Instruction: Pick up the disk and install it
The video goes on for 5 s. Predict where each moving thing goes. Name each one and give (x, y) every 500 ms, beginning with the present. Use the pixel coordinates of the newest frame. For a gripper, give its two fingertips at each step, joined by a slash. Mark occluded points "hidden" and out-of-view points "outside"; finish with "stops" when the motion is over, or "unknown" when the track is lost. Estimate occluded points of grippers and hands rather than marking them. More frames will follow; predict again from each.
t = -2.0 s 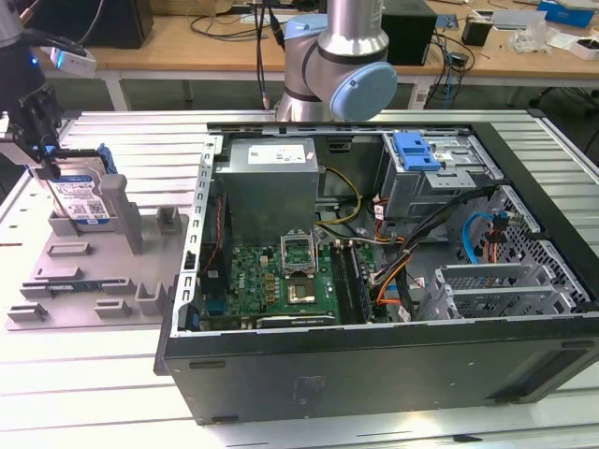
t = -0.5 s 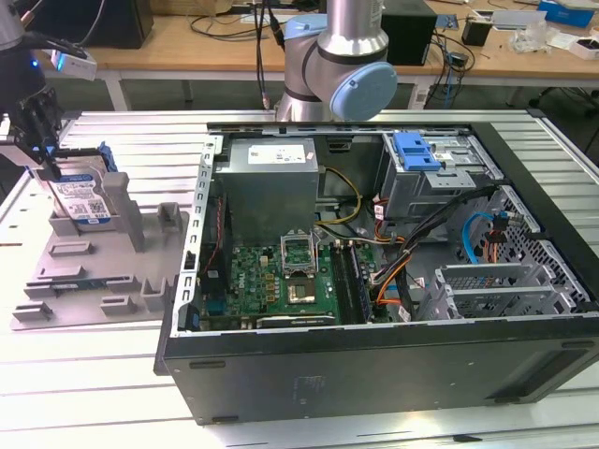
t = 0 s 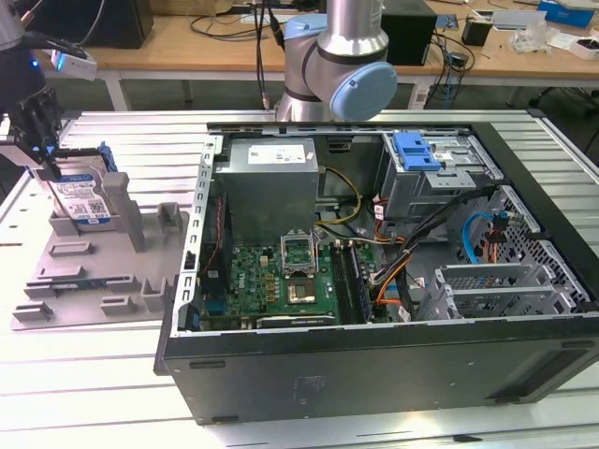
hard disk in blue caddy: (81, 190) (81, 190) (81, 190) (75, 180) (65, 162) (61, 150) (57, 139) (53, 129) (49, 119) (45, 110) (41, 101)
gripper: (58, 170)/(52, 182) (58, 170)/(52, 182) (58, 170)/(52, 182) (52, 159)/(46, 171) (40, 137)/(33, 149) (36, 128)/(28, 140) (28, 115)/(20, 126) (21, 102)/(12, 113) (16, 92)/(7, 103) (11, 83)/(1, 94) (6, 73)/outside

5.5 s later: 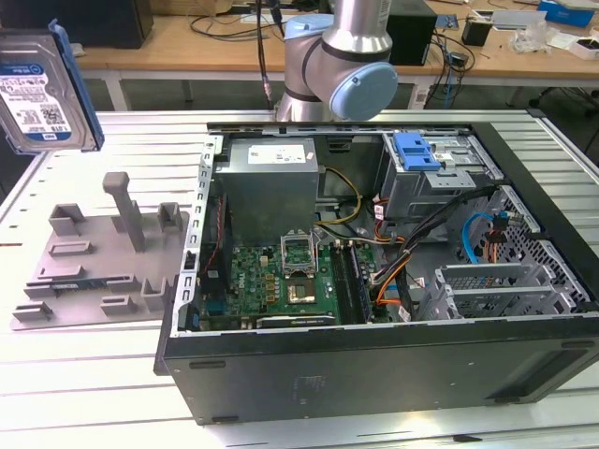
hard disk in blue caddy: (36, 92) (30, 80) (24, 70) (22, 67) (22, 67) (22, 67) (31, 68) (41, 68) (51, 69) (60, 69) (70, 69)
gripper: (0, 62)/outside outside outside outside outside outside outside (7, 36)/outside (17, 36)/(7, 47) (28, 34)/(18, 44) (35, 32)/(24, 42)

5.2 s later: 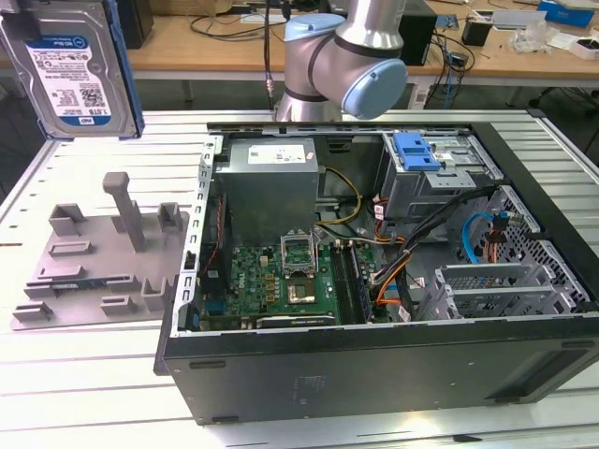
hard disk in blue caddy: (74, 69) (90, 73) (105, 76) (123, 79) (148, 82) (172, 85) (197, 87) (229, 92) (261, 96) (290, 100) (333, 107)
gripper: (38, 32)/(28, 43) (53, 35)/(44, 45) (72, 38)/(64, 48) (92, 40)/(84, 51) (113, 42)/(106, 53) (144, 45)/(139, 56) (172, 47)/(169, 58) (200, 49)/(198, 61) (232, 54)/(232, 66) (259, 58)/(261, 71) (307, 65)/(311, 79)

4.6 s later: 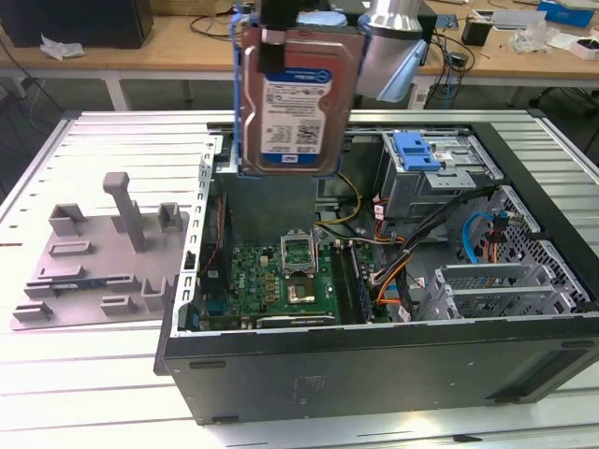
hard disk in blue caddy: (296, 101) (343, 109) (389, 116) (411, 120) (414, 121) (415, 121) (416, 121) (418, 123) (422, 128) (428, 137) (432, 140)
gripper: (270, 59)/(272, 72) (312, 66)/(317, 80) (365, 74)/(373, 88) (385, 77)/(395, 92) (386, 77)/(396, 92) (387, 77)/(397, 92) (388, 77)/(398, 92) (390, 78)/(400, 93) (394, 85)/(405, 101) (400, 92)/(411, 110) (403, 96)/(414, 115)

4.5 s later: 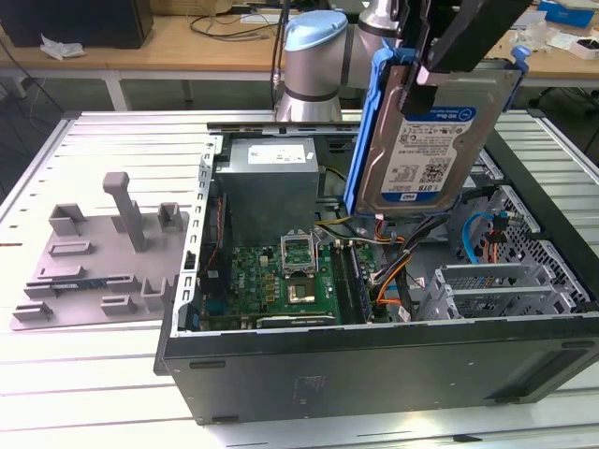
hard disk in blue caddy: (428, 137) (432, 140) (438, 143) (446, 147) (458, 150) (469, 154) (478, 156) stops
gripper: (400, 92)/(411, 110) (403, 96)/(414, 115) (408, 99)/(419, 118) (416, 103)/(428, 122) (426, 108)/(440, 127) (442, 111)/(456, 132) (451, 113)/(465, 134) stops

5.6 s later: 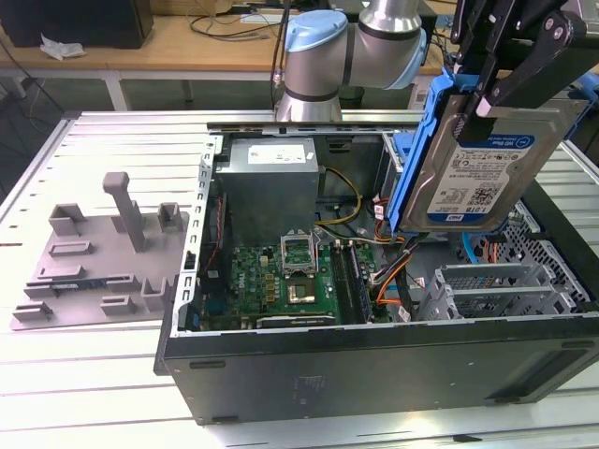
hard disk in blue caddy: (482, 160) (482, 160) (483, 160) (490, 161) (500, 161) (509, 162) (518, 163) (531, 165) (537, 165) (541, 166) (543, 167)
gripper: (455, 115)/(467, 136) (455, 113)/(466, 135) (456, 114)/(468, 136) (464, 115)/(476, 137) (474, 116)/(487, 138) (483, 118)/(497, 139) (493, 119)/(508, 140) (505, 120)/(521, 141) (516, 121)/(533, 142) stops

